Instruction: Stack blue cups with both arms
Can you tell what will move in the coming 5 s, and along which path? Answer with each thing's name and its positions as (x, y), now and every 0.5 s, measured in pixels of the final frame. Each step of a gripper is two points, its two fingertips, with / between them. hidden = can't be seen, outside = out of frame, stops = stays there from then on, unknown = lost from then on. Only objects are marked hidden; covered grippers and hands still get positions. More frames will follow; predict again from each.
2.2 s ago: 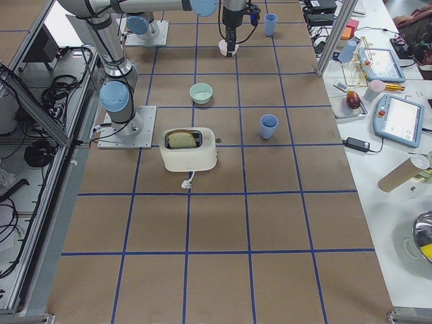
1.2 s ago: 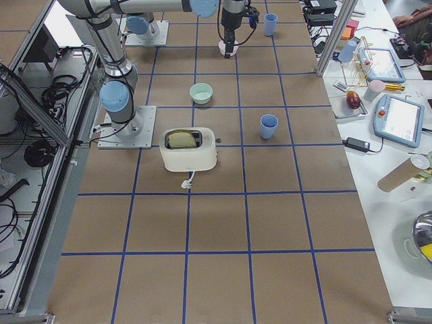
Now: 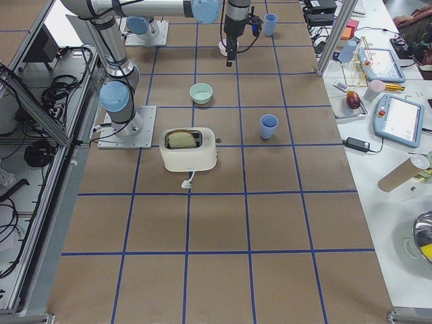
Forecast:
blue cup: (270, 24) (270, 24) (270, 24) (270, 24) (270, 24) (270, 24) (269, 24) (268, 28) (267, 35) (259, 49) (251, 64)
right gripper: (229, 66)/(230, 59) (237, 76)/(237, 68) (245, 87)/(245, 79) (254, 99)/(255, 91) (263, 111)/(264, 103) (268, 122)/(268, 113) (272, 132)/(270, 123) (273, 137)/(271, 127) (273, 138)/(271, 129) stops
left gripper: outside outside outside outside (275, 14)/(275, 8) (273, 18)/(273, 13) (271, 23)/(271, 19) (269, 29)/(270, 25) (267, 36)/(268, 32) (260, 50)/(260, 47) (253, 64)/(253, 61)

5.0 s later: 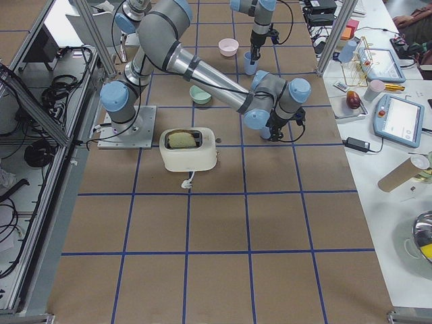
blue cup: (269, 126) (269, 126) (265, 104) (260, 79) (257, 55) (255, 41) (255, 47) (254, 52) (253, 57) stops
right gripper: (271, 140)/(270, 132) (269, 137)/(269, 133) (266, 112)/(266, 108) (262, 85)/(262, 81) (258, 60)/(258, 56) (255, 44)/(255, 41) (255, 50)/(256, 47) (254, 53)/(255, 50) (253, 56)/(253, 53) (253, 59)/(253, 55) (253, 62)/(254, 55)
left gripper: (252, 64)/(253, 61) (254, 68)/(254, 61) (241, 41)/(242, 35) (227, 11)/(228, 5) outside outside outside outside outside outside outside

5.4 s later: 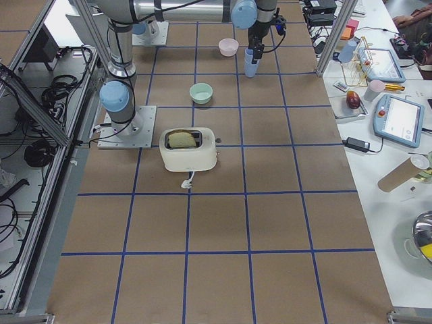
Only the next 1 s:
right gripper: (254, 63)/(254, 56) (242, 57)/(243, 50) (235, 53)/(236, 45)

